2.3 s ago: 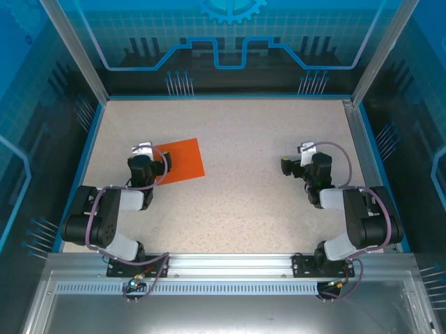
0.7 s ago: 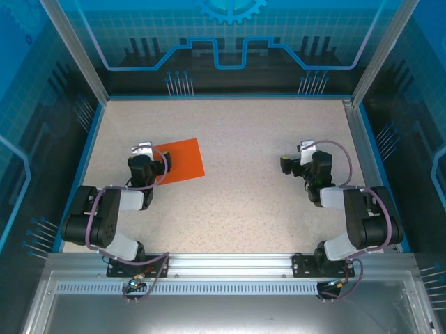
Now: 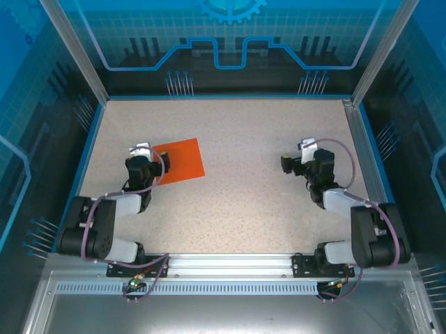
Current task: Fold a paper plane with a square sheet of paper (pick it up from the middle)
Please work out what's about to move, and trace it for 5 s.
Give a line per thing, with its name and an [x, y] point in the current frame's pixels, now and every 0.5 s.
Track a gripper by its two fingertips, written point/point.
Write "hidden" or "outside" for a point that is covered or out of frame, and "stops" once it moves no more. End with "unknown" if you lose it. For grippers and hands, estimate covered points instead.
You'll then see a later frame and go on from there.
orange square paper sheet: [178, 161] [178, 161] [178, 161] [185, 162] [215, 175] [217, 176] [217, 177] [217, 177] [221, 177] [224, 177] [226, 177]
robot's left gripper: [138, 157]/[161, 153] [131, 149]/[151, 136] [176, 152]/[194, 143] [182, 165]/[201, 157] [216, 180]/[235, 173] [205, 173]/[226, 165] [168, 176]/[190, 167] [161, 177]/[183, 168] [164, 176]/[188, 172] [165, 180]/[189, 178] [167, 174]/[191, 172]
robot's right gripper: [286, 156]/[309, 150] [294, 146]/[318, 152] [262, 183]/[284, 186] [266, 189]/[289, 192] [271, 194]/[294, 199] [260, 193]/[282, 196] [218, 180]/[240, 180] [201, 188]/[221, 188] [207, 189]/[226, 188] [214, 191]/[234, 188] [219, 184]/[240, 180]

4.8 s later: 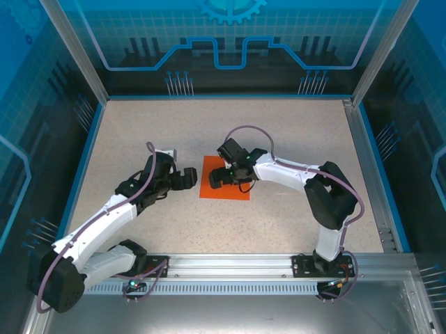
orange square paper sheet: [226, 177] [226, 177] [226, 177] [226, 177] [232, 179] [238, 181] stops
robot's left gripper: [167, 175]/[192, 173] [166, 174]/[189, 172] [168, 171]/[190, 168] [165, 169]/[187, 164] [168, 169]/[189, 164] [169, 169]/[190, 164] [197, 174]/[211, 169] [217, 179]/[228, 176] [195, 180]/[207, 174] [190, 180]/[203, 174] [190, 179]/[202, 172]
robot's right gripper: [215, 183]/[236, 179] [226, 176]/[248, 172] [221, 168]/[237, 167] [210, 190]/[225, 189] [224, 197]/[238, 192] [227, 186]/[248, 179] [242, 177]/[260, 179] [245, 175]/[262, 178] [228, 180]/[251, 175] [227, 184]/[250, 179] [230, 184]/[248, 180]

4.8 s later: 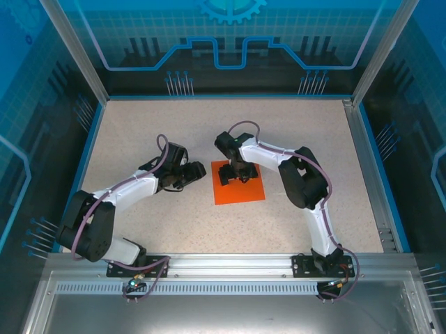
orange square paper sheet: [238, 181] [238, 181] [238, 181] [238, 181] [234, 179] [229, 176] [226, 175] [231, 179] [234, 182] [236, 182] [238, 183]
robot's left gripper: [190, 179]/[202, 173] [189, 179]/[202, 172] [189, 180]/[201, 174] [188, 182]/[201, 175] [187, 184]/[200, 177] [187, 184]/[200, 177] [188, 184]/[201, 177] [199, 179]/[212, 172] [210, 185]/[224, 178] [223, 183]/[232, 178] [230, 180]/[232, 179]
robot's right gripper: [228, 184]/[248, 179] [228, 184]/[250, 179] [226, 184]/[248, 179] [230, 183]/[247, 179] [232, 182]/[246, 179] [236, 181]/[241, 181] [229, 172]/[235, 174] [238, 182]/[251, 187] [244, 184]/[258, 188] [246, 185]/[259, 189] [248, 183]/[262, 187]

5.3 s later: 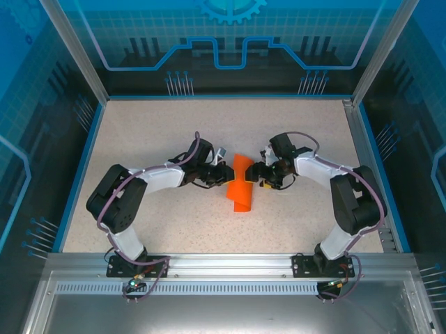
robot's left gripper: [234, 180]/[236, 179] [237, 181]/[240, 180] [227, 179]/[234, 176] [217, 178]/[226, 174] [216, 179]/[226, 175] [217, 182]/[226, 178] [218, 183]/[226, 180] [225, 183]/[229, 182] [234, 186]/[234, 186] [238, 187]/[238, 187] [239, 188]/[239, 188]

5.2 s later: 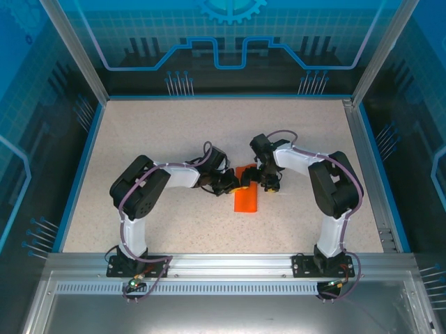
robot's right gripper: [246, 188]/[266, 191] [249, 183]/[267, 187] [252, 181]/[252, 181] [253, 188]/[253, 188] [255, 192]/[255, 192] [255, 196]/[255, 196] [255, 198]/[255, 198] [253, 205]/[253, 205] [254, 205]/[254, 205] [255, 208]/[255, 208] [255, 212]/[255, 212]

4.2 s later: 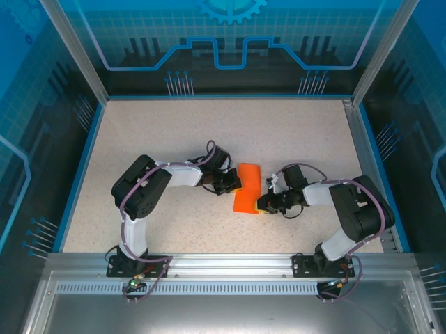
robot's right gripper: [255, 209]/[255, 209] [255, 208]/[255, 208] [255, 212]/[255, 212] [257, 189]/[257, 189] [257, 191]/[257, 191] [257, 185]/[257, 185] [257, 174]/[257, 174] [257, 177]/[257, 177] [259, 170]/[259, 170] stops

